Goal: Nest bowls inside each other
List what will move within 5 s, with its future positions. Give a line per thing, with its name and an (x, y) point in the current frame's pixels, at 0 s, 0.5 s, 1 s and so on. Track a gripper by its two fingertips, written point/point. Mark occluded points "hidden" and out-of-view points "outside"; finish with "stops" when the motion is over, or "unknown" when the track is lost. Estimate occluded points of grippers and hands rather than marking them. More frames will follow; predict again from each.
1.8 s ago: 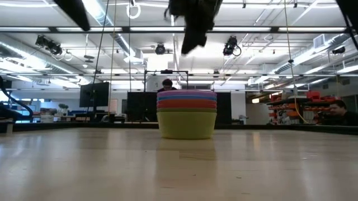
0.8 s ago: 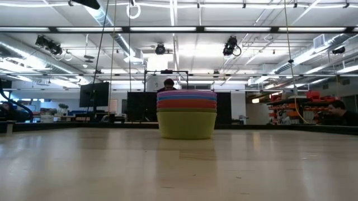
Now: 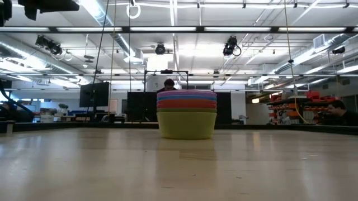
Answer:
robot's left gripper: (79, 7)/(79, 7) (74, 13)/(74, 12) (74, 16)/(74, 15) (73, 26)/(73, 25) (72, 27)/(73, 27) (63, 34)/(64, 34) (69, 26)/(69, 26) (75, 6)/(75, 6) outside outside outside

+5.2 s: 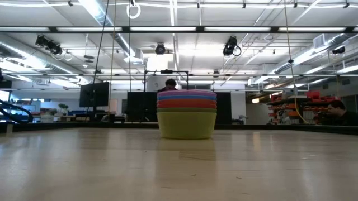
robot's left gripper: outside outside outside outside outside (91, 10)/(90, 9) (94, 24)/(94, 24) (95, 36)/(95, 36) (96, 48)/(95, 46) (97, 51)/(96, 51) (97, 51)/(96, 50)

